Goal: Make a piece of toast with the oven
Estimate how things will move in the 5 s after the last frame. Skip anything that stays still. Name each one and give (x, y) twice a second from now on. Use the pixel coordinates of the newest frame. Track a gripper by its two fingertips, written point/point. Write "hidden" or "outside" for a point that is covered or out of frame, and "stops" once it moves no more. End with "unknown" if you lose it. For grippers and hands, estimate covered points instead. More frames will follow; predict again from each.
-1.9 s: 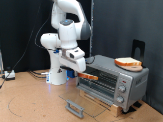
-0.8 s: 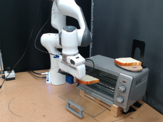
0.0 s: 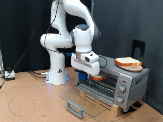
fork with blue grip block: (85, 75) (84, 73) (83, 71) (76, 71) (69, 70) (72, 64) (74, 54) (82, 51) (90, 49) (93, 51) (96, 53)
gripper: (87, 78)/(82, 76) (97, 76)/(91, 74) (92, 73)/(86, 72) (77, 73)/(72, 72) (70, 73)/(66, 71) (74, 65)/(70, 64) (75, 56)/(71, 55) (86, 51)/(81, 51) (95, 49)/(90, 48) (99, 49)/(93, 48) (99, 55)/(94, 54)

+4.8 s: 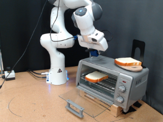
fork with blue grip block: (95, 53) (97, 55) (99, 57) stops
gripper: (98, 53)/(93, 52) (100, 55)/(95, 54) (104, 51)/(95, 50) (104, 45)/(94, 46) (96, 45)/(86, 46) (87, 44)/(77, 45) (81, 46)/(72, 46) (80, 56)/(71, 55) (76, 65)/(69, 62) (74, 65)/(71, 60) (66, 63)/(68, 55)

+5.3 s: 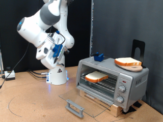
glass oven door with handle: (85, 101) (85, 101) (85, 101) (85, 101) (85, 101) (85, 101) (85, 101) (85, 101) (85, 97) (86, 92) (90, 85)
gripper: (63, 66)/(68, 54) (57, 70)/(63, 57) (50, 76)/(57, 63) (47, 81)/(55, 68) (42, 92)/(50, 80) (45, 95)/(52, 83) (50, 103)/(57, 90) (62, 101)/(67, 89) (66, 92)/(70, 80) (67, 83)/(70, 70) (73, 76)/(76, 63)

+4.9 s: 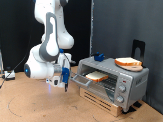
glass oven door with handle: (89, 86) (94, 81) (96, 80) stops
gripper: (72, 77)/(74, 64) (77, 70)/(79, 58) (78, 64)/(80, 52) (71, 69)/(75, 57) (68, 72)/(72, 60) (73, 74)/(77, 61) (77, 81)/(82, 68) (80, 87)/(84, 73) (83, 94)/(89, 80) (90, 96)/(95, 82) (95, 98)/(100, 84)

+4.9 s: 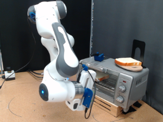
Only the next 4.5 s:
gripper: (93, 97)/(98, 83) (104, 105)/(107, 89) (104, 106)/(107, 91) (108, 110)/(111, 95) (115, 109)/(118, 95) (118, 108)/(120, 94) (119, 102)/(120, 97) (119, 101)/(119, 99) stops

